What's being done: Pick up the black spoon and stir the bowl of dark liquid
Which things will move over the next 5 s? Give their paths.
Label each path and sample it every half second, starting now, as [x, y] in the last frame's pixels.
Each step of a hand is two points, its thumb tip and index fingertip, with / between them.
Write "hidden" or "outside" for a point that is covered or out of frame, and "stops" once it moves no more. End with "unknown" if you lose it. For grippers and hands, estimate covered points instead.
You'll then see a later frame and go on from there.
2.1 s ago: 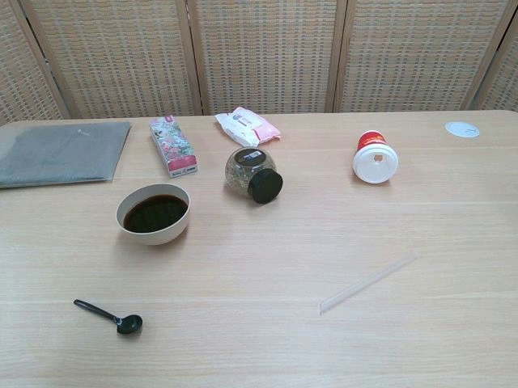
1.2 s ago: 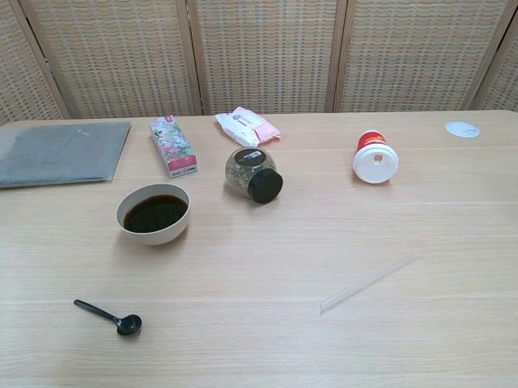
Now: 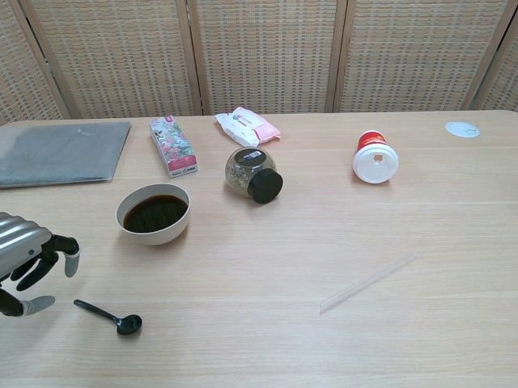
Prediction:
black plastic spoon: [114, 318] [114, 318] [114, 318] [114, 318] [116, 317] [116, 317] [113, 309] [107, 287] [98, 218] [109, 179] [134, 191]
left robot hand: [53, 300]/[70, 276] [63, 307]/[75, 286] [73, 311]/[83, 292] [79, 308]/[86, 294] [84, 307]/[89, 298] [84, 307]/[88, 300] [80, 299]/[83, 293] [72, 280]/[70, 274] [64, 203]/[61, 197] [86, 154]/[84, 150] [119, 167]/[118, 162]

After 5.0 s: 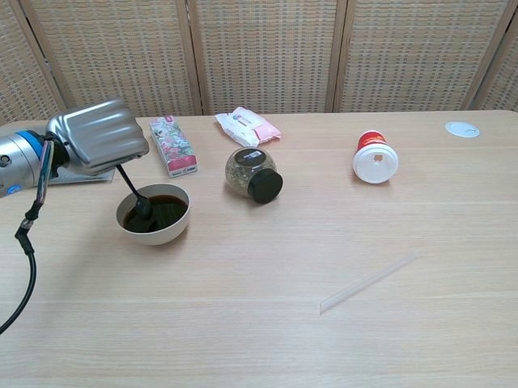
black plastic spoon: [134, 191] [155, 197] [163, 195] [155, 199] [151, 202] [159, 198] [150, 203] [158, 203] [158, 200] [150, 198] [145, 203]
left robot hand: [119, 167]/[118, 162] [142, 173]/[141, 168] [148, 172]/[148, 167] [140, 176]/[140, 171] [135, 180]/[135, 174] [144, 175]/[144, 170] [135, 180]/[135, 174] [145, 180]/[146, 175] [145, 177]/[145, 171] [134, 175]/[133, 169] [129, 181]/[129, 175]

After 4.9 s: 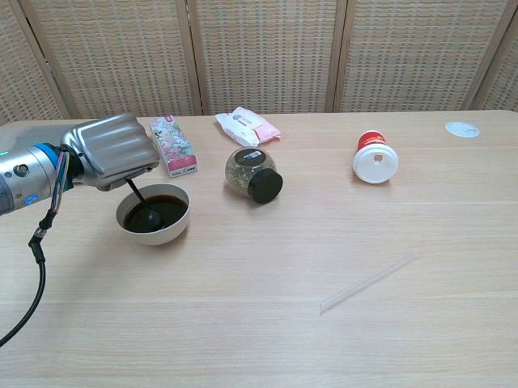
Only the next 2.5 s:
left robot hand: [129, 180]/[128, 175] [131, 183]/[131, 178] [131, 186]/[134, 179] [125, 189]/[139, 177] [101, 171]/[117, 153] outside

